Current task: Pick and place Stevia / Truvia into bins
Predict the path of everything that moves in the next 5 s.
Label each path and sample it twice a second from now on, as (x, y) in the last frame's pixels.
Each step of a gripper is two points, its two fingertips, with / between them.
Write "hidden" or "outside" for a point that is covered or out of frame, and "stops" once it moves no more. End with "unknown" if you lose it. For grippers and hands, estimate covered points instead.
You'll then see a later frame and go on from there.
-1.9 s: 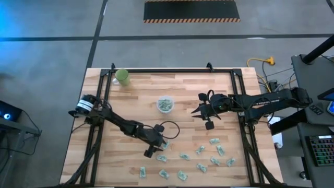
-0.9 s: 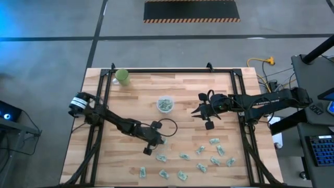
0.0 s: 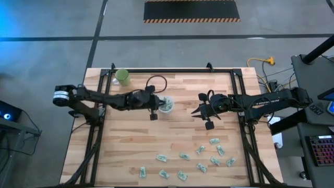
green sweetener packet: (200, 149) (200, 149) (200, 149) (200, 149) (200, 149) (200, 149) (200, 149) (198, 148) (190, 137) (179, 116) (172, 106)
robot's left gripper: (165, 103)/(165, 103) (166, 105)/(166, 106) (165, 105)/(165, 107) (165, 103)/(165, 109) (161, 116)/(160, 123) (161, 116)/(161, 122) (162, 116)/(161, 122) (162, 115)/(161, 122) (162, 116)/(161, 122) (159, 116)/(158, 123) (154, 117)/(153, 123)
robot's right gripper: (192, 116)/(192, 114) (192, 116)/(192, 114) (192, 116)/(192, 114) (193, 118)/(192, 116) (198, 137)/(197, 134) (203, 149)/(202, 147) (203, 149)/(202, 147) (202, 147)/(202, 147) (191, 136)/(191, 136) (180, 112)/(180, 112) (173, 106)/(173, 106)

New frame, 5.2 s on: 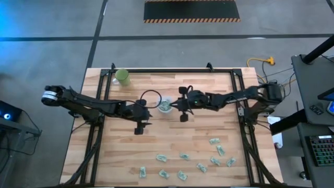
robot's left gripper: (152, 117)/(152, 123) (150, 117)/(150, 123) (150, 117)/(150, 123) (156, 130)/(155, 136) (160, 145)/(158, 151) (160, 153)/(158, 158) (160, 152)/(158, 158) (159, 154)/(158, 158) (158, 156)/(158, 156) (159, 155)/(158, 156) (161, 153)/(159, 157)
robot's right gripper: (170, 105)/(170, 105) (167, 105)/(167, 105) (168, 108)/(168, 103) (181, 123)/(179, 119) (195, 128)/(193, 124) (201, 130)/(200, 127) stops

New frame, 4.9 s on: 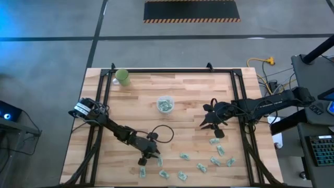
green sweetener packet: (160, 161) (159, 161) (159, 161) (159, 161) (161, 159) (163, 151) (165, 128) (166, 102) (166, 103) stops
robot's left gripper: (160, 153)/(159, 157) (162, 156)/(160, 160) (161, 156)/(159, 160) (160, 156)/(158, 160) (161, 157)/(159, 160) (161, 154)/(161, 155) (166, 123)/(166, 123) (165, 100)/(165, 101) (164, 101)/(165, 104) (158, 97)/(160, 103) (154, 99)/(156, 105)
robot's right gripper: (201, 129)/(200, 127) (201, 129)/(200, 127) (201, 129)/(200, 127) (201, 129)/(200, 127) (201, 129)/(200, 127) (201, 129)/(200, 127) (201, 129)/(200, 127) (201, 129)/(200, 127) (201, 129)/(200, 127) (204, 130)/(203, 128) (209, 138)/(209, 137)

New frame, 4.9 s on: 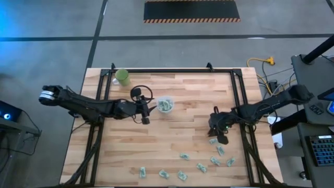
green sweetener packet: (214, 140) (214, 141) (214, 141) (213, 142) (211, 142) (200, 128) (184, 112) (170, 103) (162, 101) (164, 104) (165, 104)
robot's left gripper: (154, 98)/(156, 105) (155, 99)/(157, 105) (155, 99)/(157, 105) (155, 99)/(157, 105) (155, 99)/(157, 105) (155, 99)/(157, 105) (152, 97)/(154, 103) (144, 109)/(145, 115) (143, 115)/(143, 121) stops
robot's right gripper: (208, 136)/(208, 135) (211, 141)/(211, 140) (212, 141)/(212, 139) (212, 142)/(212, 140) (211, 141)/(211, 141) (198, 131)/(198, 131) (186, 107)/(186, 107) (169, 102)/(169, 102) (162, 100)/(162, 100) (163, 103)/(163, 103) (165, 105)/(165, 105)

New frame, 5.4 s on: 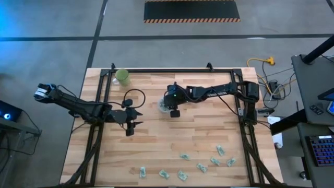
robot's left gripper: (142, 115)/(143, 121) (142, 116)/(143, 122) (146, 135)/(144, 141) (153, 159)/(150, 165) (165, 152)/(164, 158) (160, 148)/(158, 155) (158, 146)/(157, 152) (156, 144)/(155, 151) stops
robot's right gripper: (165, 106)/(164, 103) (167, 106)/(166, 101) (186, 132)/(183, 127) (193, 146)/(191, 142) (193, 151)/(192, 147) (188, 158)/(186, 154) (187, 157)/(186, 154) (185, 153)/(185, 153) (184, 159)/(183, 156) (183, 161)/(181, 155) (182, 156)/(182, 156)

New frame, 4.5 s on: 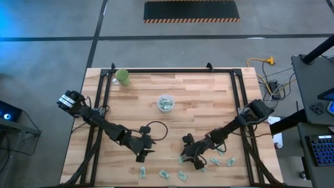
green sweetener packet: (182, 159) (182, 156) (172, 127) (163, 101) stops
green sweetener packet: (142, 172) (142, 172) (142, 172) (142, 172) (142, 172) (142, 172) (142, 172) (142, 172) (142, 171) (140, 169) (137, 167)
robot's left gripper: (156, 144)/(155, 151) (156, 144)/(155, 151) (156, 145)/(155, 151) (156, 145)/(155, 151) (155, 146)/(154, 152) (155, 146)/(154, 152) (148, 159)/(146, 166) (144, 168)/(142, 175) (145, 170)/(143, 176) (144, 167)/(143, 172) (147, 163)/(147, 164)
robot's right gripper: (183, 161)/(181, 155) (182, 156)/(182, 156) (171, 126)/(171, 126) (164, 102)/(164, 102) (164, 103)/(165, 98) (166, 103)/(167, 98) (176, 127)/(174, 123) (185, 150)/(182, 145) (186, 156)/(183, 152) stops

